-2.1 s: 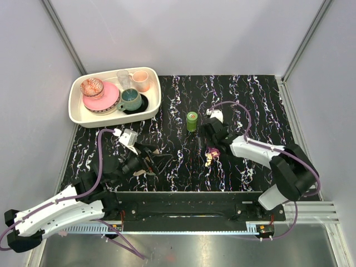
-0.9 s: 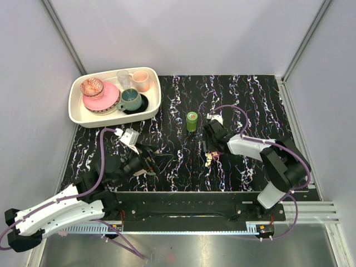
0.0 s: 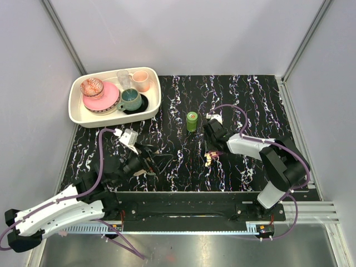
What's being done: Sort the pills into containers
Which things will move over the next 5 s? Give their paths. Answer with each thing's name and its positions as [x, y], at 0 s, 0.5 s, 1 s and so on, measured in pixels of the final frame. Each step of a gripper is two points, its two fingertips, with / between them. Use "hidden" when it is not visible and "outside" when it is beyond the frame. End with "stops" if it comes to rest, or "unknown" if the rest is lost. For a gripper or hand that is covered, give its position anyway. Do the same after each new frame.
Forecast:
pink pill organizer: [213, 151] [214, 144] [207, 141] [194, 148] [192, 153] [189, 158] [187, 161] [187, 161] [187, 161] [187, 161] [191, 163]
robot's left gripper: [159, 148]/[173, 155] [153, 150]/[168, 153] [151, 140]/[166, 139] [165, 139]/[174, 139] [171, 143]/[175, 142] [178, 150]/[180, 149] [182, 152]/[183, 151] [184, 155]/[185, 154] [186, 156]/[187, 156] [187, 157]/[187, 156] [185, 160]/[186, 160]
robot's right gripper: [209, 147]/[217, 146] [209, 139]/[218, 137] [198, 137]/[206, 133] [188, 148]/[195, 142] [183, 160]/[188, 151] [182, 162]/[187, 152] [184, 163]/[188, 153] [184, 162]/[188, 152] [185, 163]/[188, 152] [182, 171]/[187, 151] [181, 151]/[194, 129]

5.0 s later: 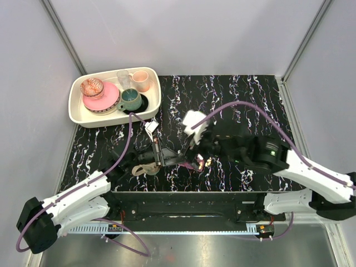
pink pill organizer: [191, 163] [191, 162] [190, 161] [189, 161] [189, 161] [189, 161] [189, 158] [189, 154] [190, 153] [189, 151] [186, 145]
robot's left gripper: [186, 160]/[186, 159] [184, 159]/[185, 158] [183, 159]/[184, 158] [183, 159]/[184, 158] [183, 159]/[183, 158] [182, 159]/[183, 158] [183, 156]/[183, 155] [184, 152]/[184, 151] [184, 151]/[184, 150] [184, 149]/[184, 149] [181, 145]/[181, 144]
robot's right gripper: [180, 154]/[192, 132] [223, 124]/[228, 124] [207, 141]/[207, 141] [201, 151]/[201, 151] [197, 159]/[197, 159] [195, 163]/[196, 162] [200, 153]/[210, 148] [196, 152]/[203, 153] [195, 153]/[198, 154] [195, 152]/[197, 153] [198, 149]/[201, 150]

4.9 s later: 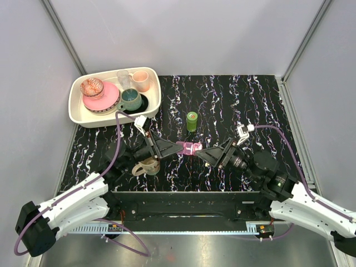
pink pill organizer: [189, 149] [174, 131] [165, 122] [161, 120] [161, 120] [160, 120] [159, 120] [159, 120] stops
robot's left gripper: [183, 147]/[183, 146] [170, 133]/[169, 132] [158, 123]/[156, 122] stops
robot's right gripper: [196, 151]/[199, 152] [194, 136]/[197, 138] [185, 122]/[190, 121] [174, 113]/[180, 112] [169, 113]/[175, 112] [165, 113]/[170, 112] [166, 111]/[167, 111] [164, 111]/[167, 110] [162, 109]/[165, 108] stops

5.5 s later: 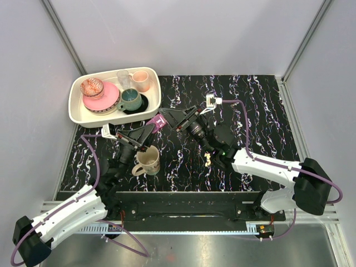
pink pill organizer: [157, 123] [158, 123] [158, 123] [179, 129] [215, 142] [223, 150] [225, 153] stops
robot's left gripper: [156, 125]/[154, 123] [157, 125]/[155, 124] [157, 125]/[155, 124] [173, 126]/[174, 125] [209, 144]/[211, 144] [223, 142]/[226, 142] [223, 149]/[227, 150] [216, 151]/[225, 153] [213, 146]/[228, 150] [200, 110]/[218, 117] [144, 140]/[163, 142]
robot's right gripper: [161, 108]/[164, 108] [160, 108]/[165, 108] [160, 108]/[168, 107] [205, 105]/[220, 106] [234, 126]/[250, 128] [237, 130]/[254, 132] [235, 133]/[252, 135] [234, 134]/[252, 136] [242, 131]/[261, 132] [238, 127]/[258, 127] [229, 133]/[249, 132]

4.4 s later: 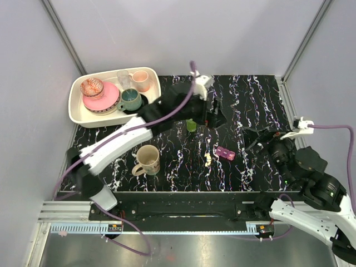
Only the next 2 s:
robot's left gripper: [210, 113]/[226, 120] [148, 138]/[168, 140] [134, 149]/[151, 150] [132, 150]/[149, 150] [129, 150]/[147, 149]
robot's right gripper: [242, 127]/[261, 127] [230, 131]/[250, 131] [226, 139]/[246, 139] [227, 140]/[246, 141] [226, 141]/[245, 142]

